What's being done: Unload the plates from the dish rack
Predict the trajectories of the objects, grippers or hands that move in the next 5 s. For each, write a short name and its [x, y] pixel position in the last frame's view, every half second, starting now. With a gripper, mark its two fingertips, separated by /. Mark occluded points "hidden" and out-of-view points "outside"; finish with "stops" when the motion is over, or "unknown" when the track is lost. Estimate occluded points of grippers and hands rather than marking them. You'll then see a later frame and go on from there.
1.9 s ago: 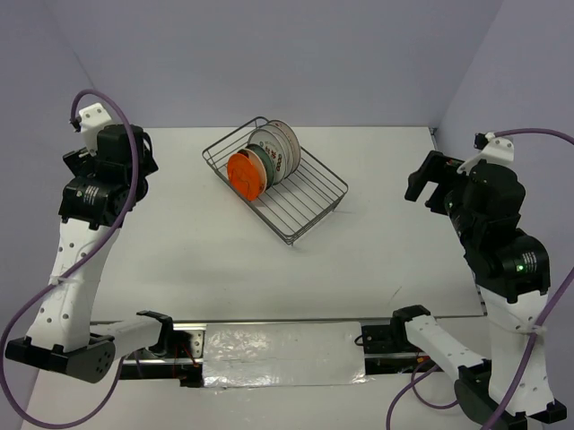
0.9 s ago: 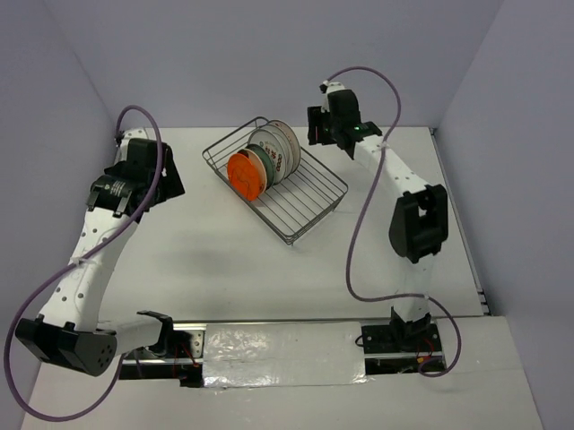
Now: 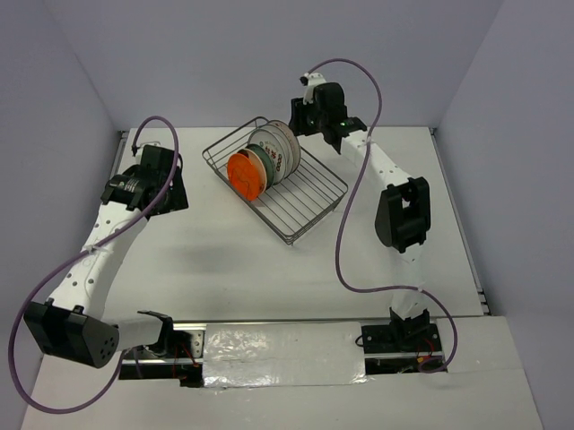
white plate with orange sunburst: [281, 147] [281, 147] [288, 139] [315, 106] [299, 103] [277, 145] [205, 160] [180, 211] [175, 225] stops
robot's left gripper: [140, 210]/[174, 204] [140, 210]/[174, 204] [141, 210]/[175, 204] [151, 202]/[185, 196] [216, 142]/[240, 141] [242, 161]/[251, 161] [192, 175]/[192, 175] [167, 237]/[167, 237] [158, 269]/[174, 243] [146, 232]/[170, 211] [147, 215]/[173, 197]
robot's right gripper: [289, 127]/[301, 123] [287, 139]/[297, 136] [296, 141]/[297, 141] [324, 105]/[325, 105] [325, 108]/[326, 108] [302, 141]/[302, 141] [290, 140]/[305, 141] [302, 111]/[327, 109] [287, 138]/[300, 134] [289, 147]/[296, 143] [296, 143]/[297, 143]

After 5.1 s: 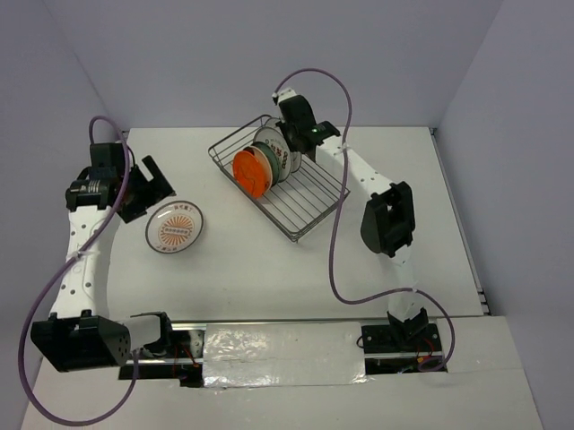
white plate with dark outline motif: [283, 146] [320, 76] [260, 144] [192, 172] [170, 229] [177, 231] stops
white plate with red characters: [273, 154] [278, 151] [278, 151] [278, 151] [278, 151] [278, 151] [278, 151] [281, 149] [284, 144] [312, 97] [241, 155]
teal patterned plate: [264, 164] [270, 160] hidden [270, 160] [270, 160] [270, 160] [270, 160] [273, 158] stops
orange plate: [249, 174] [254, 170] [254, 170] [254, 170] [254, 170] [254, 170] [254, 170] [257, 167] stops
cream plate with dark spot: [257, 169] [262, 166] hidden [262, 166] [262, 166] [262, 166] [262, 165] [266, 163] [266, 162] [267, 161] hidden
wire dish rack: [280, 176] [285, 174] [285, 174] [285, 174] [285, 174] [285, 174] [285, 174] [288, 171] stops
robot's left gripper: [147, 210]/[173, 193] [208, 159]/[226, 153] [225, 149]/[234, 146] [201, 165]/[201, 165] [154, 238]/[155, 236] [152, 267]/[167, 241] [148, 240]/[172, 220] [154, 248]/[182, 232] [156, 233]/[183, 218] [189, 177]/[210, 167] [216, 148]/[224, 147]
robot's right gripper: [299, 140]/[299, 139] [351, 83]/[351, 83] [287, 146]/[287, 146] [286, 138]/[307, 143] [305, 142]/[333, 143] [294, 134]/[321, 131] [288, 149]/[306, 143] [297, 140]/[300, 139] [300, 139]/[300, 139] [334, 90]/[334, 90] [277, 140]/[277, 140]

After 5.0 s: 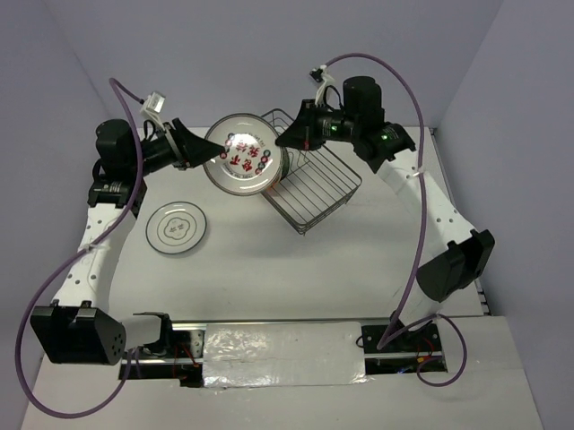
white plate with red characters: [243, 154] [181, 189] [174, 229] stops
teal patterned plate: [274, 157] [274, 157] [274, 157] [274, 157] [274, 157] [274, 157] hidden hidden [250, 129] [228, 159] [174, 207]
robot's left gripper: [216, 148]/[224, 147] [172, 173]/[172, 173] [154, 236]/[162, 224] [142, 250]/[160, 226] [141, 220]/[166, 201] [145, 241]/[171, 223] [146, 239]/[174, 222] [171, 180]/[195, 168] [207, 150]/[218, 148] [211, 154]/[212, 154] [156, 223]/[157, 222]
robot's right gripper: [277, 141]/[277, 141] [285, 139]/[308, 143] [298, 152]/[325, 152] [290, 161]/[318, 156] [291, 151]/[298, 148] [284, 152]/[292, 149] [289, 152]/[290, 151] [325, 108]/[326, 108] [264, 154]/[265, 154] [245, 158]/[258, 158] [274, 161]/[302, 158]

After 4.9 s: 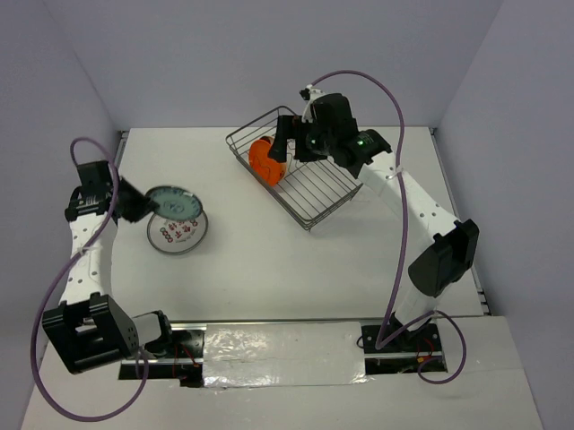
teal patterned plate: [173, 203] [176, 218] [178, 224] stops
robot's left gripper: [157, 205]/[158, 204] [154, 245]/[168, 225] [147, 239]/[162, 219] [148, 237]/[159, 224] [150, 234]/[157, 225] [149, 240]/[159, 229] [149, 238]/[160, 226] [150, 216]/[169, 200] [133, 167]/[162, 154] [138, 161]/[169, 151] [138, 202]/[160, 185]
robot's right gripper: [269, 155]/[297, 153] [276, 166]/[304, 159] [273, 150]/[300, 146] [278, 157]/[305, 151] [293, 144]/[322, 137] [294, 148]/[323, 140] [294, 149]/[323, 142] [300, 129]/[331, 126] [342, 113]/[377, 111] [369, 123]/[407, 122] [357, 128]/[394, 126]

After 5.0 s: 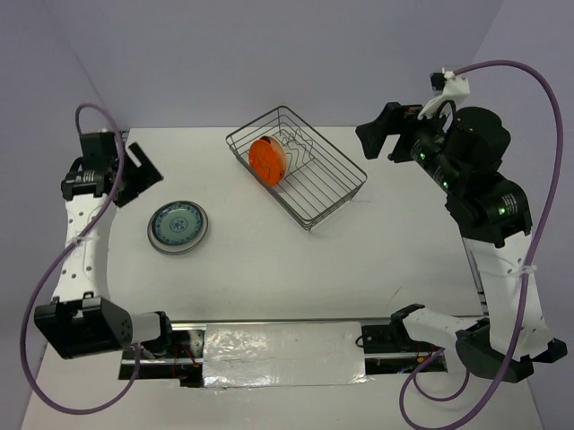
teal patterned plate: [178, 224] [178, 224] [178, 224] [178, 223] [178, 220] [187, 211] [211, 200] [253, 240] [258, 248] stops
robot's left gripper: [138, 195]/[161, 178] [161, 225]/[171, 212] [146, 232]/[156, 220] [152, 234]/[158, 226] [155, 235]/[158, 231] [158, 230]/[158, 229] [190, 208]/[191, 208] [234, 248]/[235, 247] [217, 226]/[239, 215] [182, 200]/[210, 190] [179, 217]/[208, 208]
robot's right gripper: [359, 127]/[396, 124] [340, 155]/[372, 150] [335, 157]/[367, 150] [332, 157]/[364, 150] [332, 157]/[363, 150] [332, 157]/[363, 149] [329, 153]/[360, 146] [330, 152]/[362, 145] [292, 146]/[320, 136] [272, 156]/[284, 149] [270, 160]/[280, 154]

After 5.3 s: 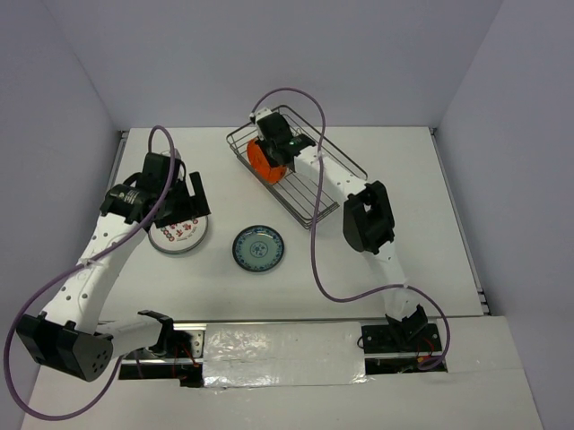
orange plate: [266, 160] [267, 182] [265, 236] [265, 245] [257, 240] [257, 245] stops
cream plate with dark spot: hidden hidden [273, 158] [273, 158] [273, 158] [274, 156] [274, 156] [274, 156] [275, 156] [276, 156] [283, 144]
robot's left gripper: [179, 219]/[208, 211] [180, 218]/[209, 210] [159, 197]/[188, 185] [175, 204]/[203, 194] [173, 204]/[201, 196] [172, 204]/[201, 197] [172, 205]/[201, 197] [167, 210]/[196, 201] [166, 226]/[195, 218] [165, 231]/[194, 224] [166, 232]/[195, 225]
robot's right gripper: [275, 159]/[276, 158] [290, 131]/[292, 130] [278, 211]/[279, 211] [279, 236]/[280, 237] [269, 240]/[274, 241] [252, 241]/[280, 242] [263, 246]/[292, 239] [272, 122]/[294, 112] [276, 142]/[290, 133] [278, 148]/[285, 143] [287, 139]/[288, 138]

